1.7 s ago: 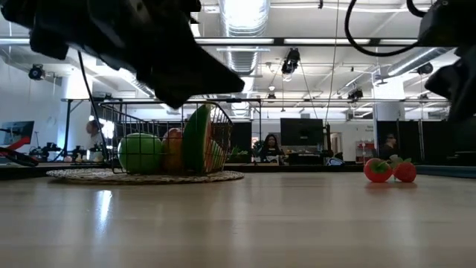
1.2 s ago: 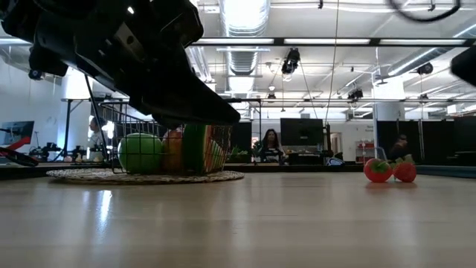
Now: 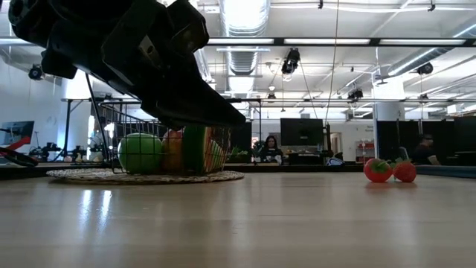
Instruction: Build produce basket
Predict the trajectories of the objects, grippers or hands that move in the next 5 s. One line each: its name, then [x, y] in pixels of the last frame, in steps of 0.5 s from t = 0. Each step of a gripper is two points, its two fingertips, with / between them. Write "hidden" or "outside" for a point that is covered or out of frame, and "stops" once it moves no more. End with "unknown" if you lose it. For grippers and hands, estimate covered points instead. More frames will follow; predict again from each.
dark green round fruit: hidden hidden hidden hidden hidden hidden hidden [464, 62] [379, 73] [237, 92] hidden
robot's left gripper: [241, 123]/[241, 123] [240, 124]/[240, 124] [237, 128]/[237, 128] [233, 135]/[233, 135] [233, 135]/[233, 135] [232, 136]/[232, 135] [230, 138]/[230, 138] [211, 137]/[211, 137] [119, 168]/[119, 168] [122, 144]/[122, 144] [123, 143]/[123, 143]
robot's right gripper: outside outside outside outside outside outside outside outside [309, 64]/[300, 65] [204, 77]/[207, 80] [169, 117]/[176, 117]

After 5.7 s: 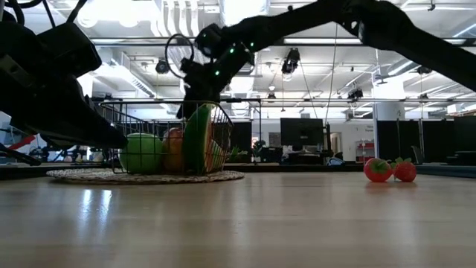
red strawberry: hidden hidden hidden hidden hidden hidden hidden hidden hidden [107, 35] [140, 68]
robot's left gripper: [124, 142]/[124, 142] [136, 130]/[136, 130] [142, 79]/[142, 79] [27, 141]/[27, 141] outside outside outside outside outside [41, 84]/[41, 84] [161, 30]/[161, 30]
robot's right gripper: [181, 113]/[189, 113] [228, 104]/[230, 106] [277, 74]/[276, 80] [306, 104]/[301, 109] [300, 128]/[295, 129] [299, 141]/[294, 139] [299, 140]/[294, 139] [299, 140]/[294, 139] [299, 140]/[295, 139] [299, 139]/[294, 138] [293, 128]/[290, 130]

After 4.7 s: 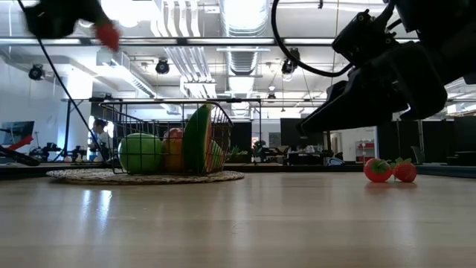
red strawberry: [107, 35] [162, 89] [162, 132] [163, 136] stops
red tomato with green top: [378, 170] [378, 170] [378, 170] [378, 170] [378, 170] [378, 170] [378, 170] [376, 167] [367, 152] [346, 138] [276, 128]
robot's left gripper: [109, 30]/[109, 30] [166, 72]/[166, 72] [169, 123]/[169, 123] [169, 126]/[171, 126] [171, 98]/[176, 98] [184, 71]/[187, 64] [199, 45]/[195, 31] [212, 67]/[210, 53] [212, 64]/[209, 50] [151, 85]/[142, 70] [108, 144]/[103, 138]
robot's right gripper: [297, 134]/[292, 134] [293, 127]/[290, 130] [293, 129]/[290, 131] [294, 129]/[290, 132] [295, 131]/[292, 133] [360, 117]/[354, 117] [407, 150]/[387, 138] [384, 182]/[377, 169] [375, 171]/[375, 171] [342, 100]/[342, 100] [238, 21]/[238, 21]

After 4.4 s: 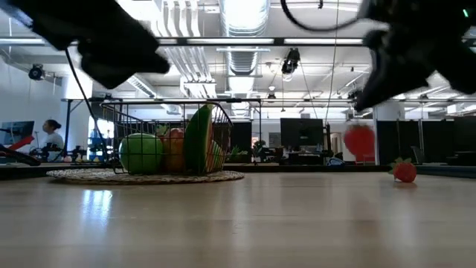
red tomato with green top: [360, 140] [290, 130] [220, 119] [188, 123] hidden hidden hidden hidden hidden hidden hidden
robot's left gripper: [170, 64]/[161, 46] [110, 139]/[104, 133] [120, 135]/[118, 129] [122, 133]/[120, 128] [123, 131]/[122, 126] [125, 129]/[123, 124] [129, 124]/[129, 119] [133, 119]/[134, 114] [134, 118]/[134, 113] [134, 119]/[134, 114] [132, 124]/[132, 119]
robot's right gripper: [356, 123]/[356, 123] [257, 25]/[257, 25] [204, 72]/[204, 72] [186, 107]/[186, 107] [188, 111]/[189, 111] [223, 78]/[226, 77] [321, 89]/[322, 90] [348, 117]/[350, 119] [370, 172]/[376, 171] [382, 165]/[392, 163] [382, 170]/[387, 169]

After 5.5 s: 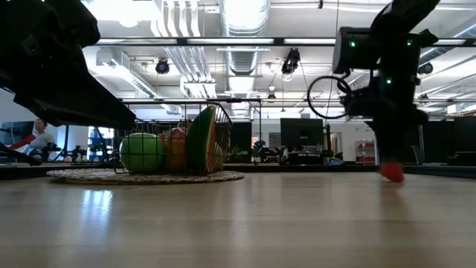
red strawberry: [392, 170] [254, 63] [213, 99] hidden hidden hidden hidden hidden hidden hidden hidden
robot's left gripper: [132, 124]/[132, 118] [132, 123]/[132, 118] [133, 123]/[133, 118] [133, 123]/[133, 118] [133, 123]/[133, 118] [133, 123]/[133, 117] [136, 124]/[137, 120] [147, 114]/[151, 110] [159, 111]/[165, 106] [199, 105]/[204, 100] [169, 73]/[169, 71]
robot's right gripper: [379, 169]/[379, 169] [262, 68]/[262, 68] [217, 82]/[217, 82] [201, 119]/[201, 119] [196, 122]/[197, 121] [208, 103]/[213, 102] [253, 68]/[254, 69] [359, 51]/[357, 54] [390, 70]/[390, 70] [388, 79]/[388, 80] [382, 84]/[382, 84]

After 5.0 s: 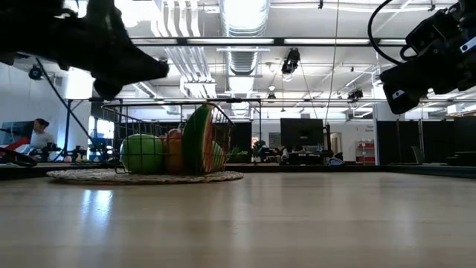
robot's left gripper: [169, 73]/[169, 71] [137, 69]/[137, 69] [141, 70]/[141, 70] [127, 63]/[127, 63] [119, 71]/[119, 71] [120, 74]/[120, 74] [121, 79]/[121, 79] [122, 80]/[122, 80] stops
robot's right gripper: [382, 84]/[382, 84] [381, 85]/[381, 85] [382, 86]/[382, 86] [383, 93]/[383, 93] [383, 94]/[383, 94] [388, 81]/[388, 81] [395, 73]/[395, 73] [390, 78]/[390, 78] stops

